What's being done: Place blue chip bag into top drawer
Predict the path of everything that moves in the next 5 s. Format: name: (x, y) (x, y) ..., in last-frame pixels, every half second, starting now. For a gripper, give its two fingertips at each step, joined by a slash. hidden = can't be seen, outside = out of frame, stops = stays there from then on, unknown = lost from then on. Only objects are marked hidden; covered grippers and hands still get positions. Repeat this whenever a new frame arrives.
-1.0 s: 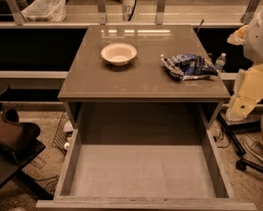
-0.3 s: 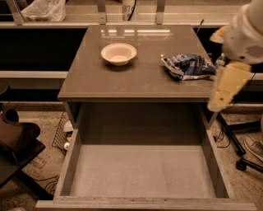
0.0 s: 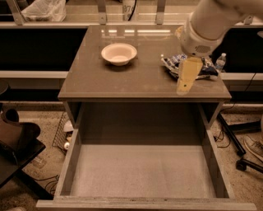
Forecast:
blue chip bag: (189, 67) (189, 67) (189, 67) (189, 67) (189, 67) (189, 67) (189, 67) (189, 66) (189, 63) (192, 61) (201, 54)
robot gripper with yellow fingers: (181, 93)/(176, 34) (172, 82)/(166, 29) (174, 79)/(169, 30) (177, 78)/(175, 33) (183, 79)/(183, 37) (189, 79)/(192, 42) (189, 79)/(193, 48) (188, 76)/(191, 55) (190, 70)/(191, 62) (193, 68)/(194, 60) (201, 61)/(202, 54)

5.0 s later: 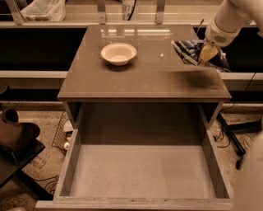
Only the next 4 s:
blue chip bag: (201, 54) (214, 53) (218, 65) (207, 81) (181, 99) (163, 113) (158, 118) (151, 132) (151, 131)
robot gripper with yellow fingers: (201, 61)/(202, 54) (215, 62)/(216, 54) (221, 75)/(221, 65) (214, 91)/(213, 80) (190, 108)/(189, 97) (172, 121)/(171, 111) (168, 126)/(166, 116) (162, 140)/(160, 130) (162, 140)/(160, 129)

